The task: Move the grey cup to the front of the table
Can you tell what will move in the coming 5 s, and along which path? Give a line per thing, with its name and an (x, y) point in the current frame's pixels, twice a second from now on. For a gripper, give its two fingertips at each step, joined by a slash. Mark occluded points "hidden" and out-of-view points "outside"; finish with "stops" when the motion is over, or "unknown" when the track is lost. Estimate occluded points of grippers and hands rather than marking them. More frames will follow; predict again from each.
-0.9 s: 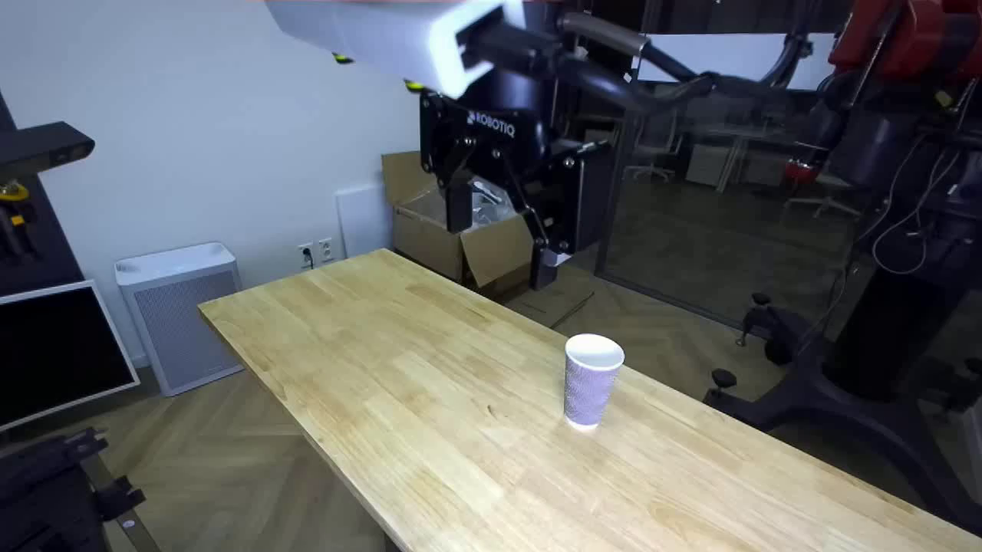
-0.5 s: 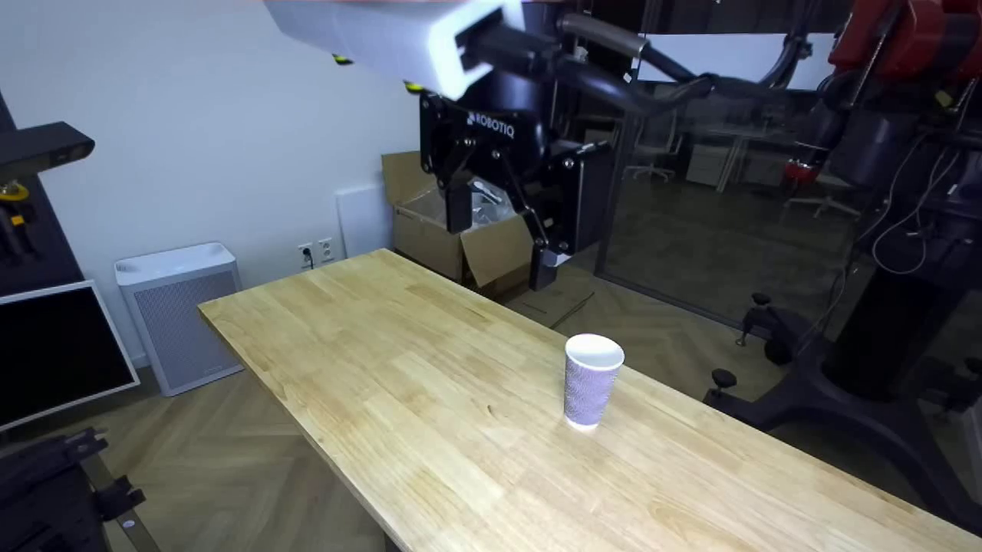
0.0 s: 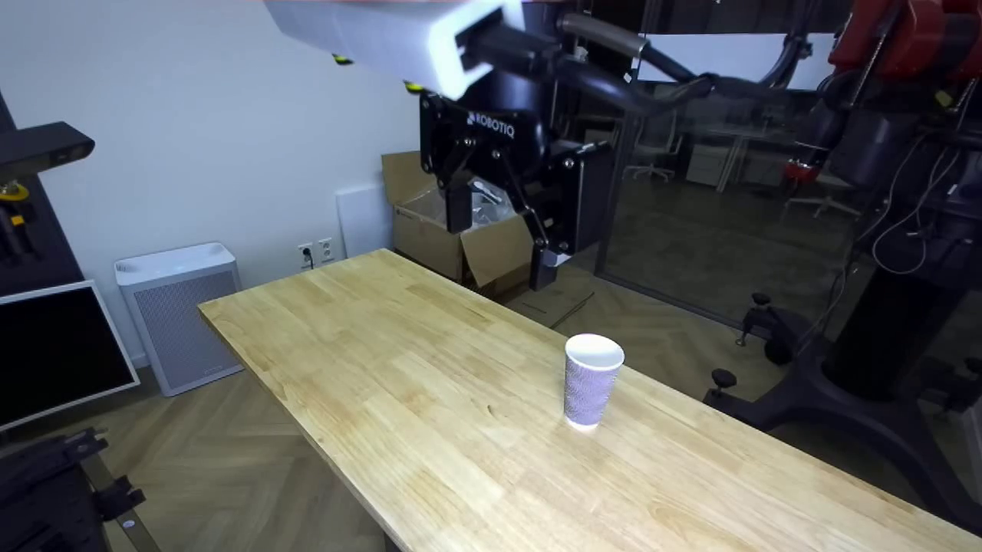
gripper: (542, 283)/(465, 232) (548, 314)/(475, 265) (587, 324)/(520, 298) (600, 315)/(540, 299) (601, 321)/(541, 305) (599, 342)/(542, 329) (605, 343)/(549, 334) (603, 342)/(550, 329) (602, 357)/(549, 342) (587, 365)/(557, 356) (573, 360)/(571, 359)

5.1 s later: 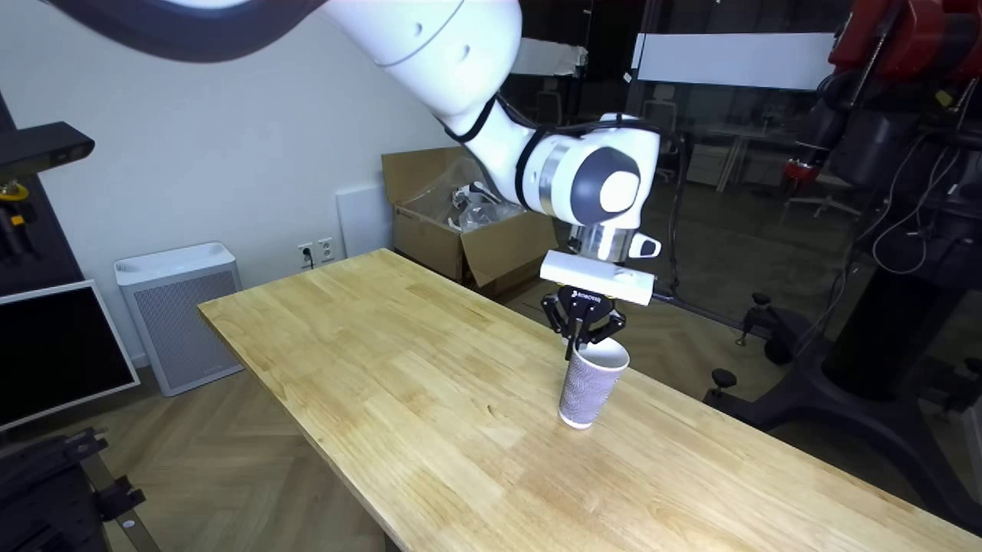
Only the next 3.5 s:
grey paper cup: (591, 380) (586, 382) (564, 383) (520, 382) (479, 383) (472, 396) (463, 400) (462, 399)
gripper: (572, 360)/(570, 359) (571, 361)/(569, 361) (550, 363)/(548, 363) (492, 360)/(490, 359) (458, 359)/(457, 359) (452, 371)/(450, 371) (455, 377)/(444, 372) (469, 368)/(433, 354)

